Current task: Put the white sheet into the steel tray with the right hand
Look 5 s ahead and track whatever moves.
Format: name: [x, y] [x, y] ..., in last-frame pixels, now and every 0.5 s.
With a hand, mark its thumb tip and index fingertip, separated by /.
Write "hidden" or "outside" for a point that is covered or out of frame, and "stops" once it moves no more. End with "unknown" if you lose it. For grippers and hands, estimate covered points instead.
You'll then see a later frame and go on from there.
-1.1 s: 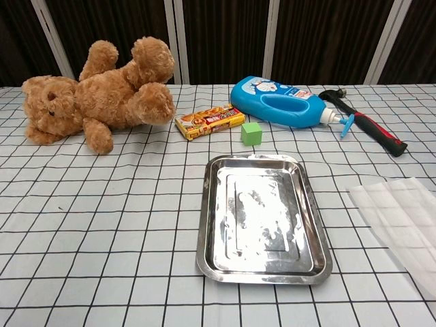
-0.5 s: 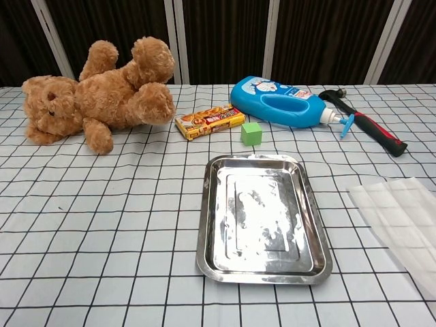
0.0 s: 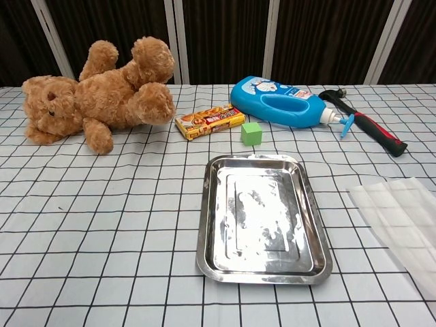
white paper sheet: [417, 232] [417, 232] [417, 232] [416, 231] [418, 228] [416, 218] [380, 190] [305, 198] [298, 217] [275, 223] [261, 225]
five-fingered robot hand: outside outside outside outside outside outside [407, 189]/[410, 186] [335, 183]/[337, 180] [340, 230]/[341, 225] [316, 242]/[315, 237] [302, 246]/[302, 242]

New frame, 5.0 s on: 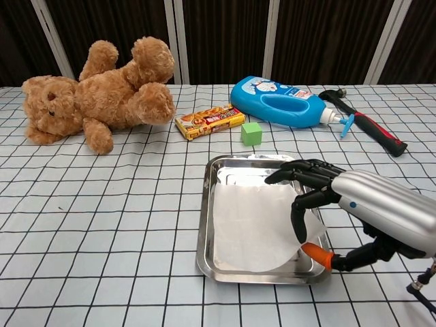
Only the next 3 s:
white paper sheet: [261, 225] [266, 222] [268, 221] stops
five-fingered robot hand: [302, 246]/[302, 242] [305, 252]/[305, 248] [306, 251]/[306, 247] [303, 252]/[303, 248] [304, 249]/[284, 208] [320, 233]/[289, 164] [384, 203]/[352, 129]

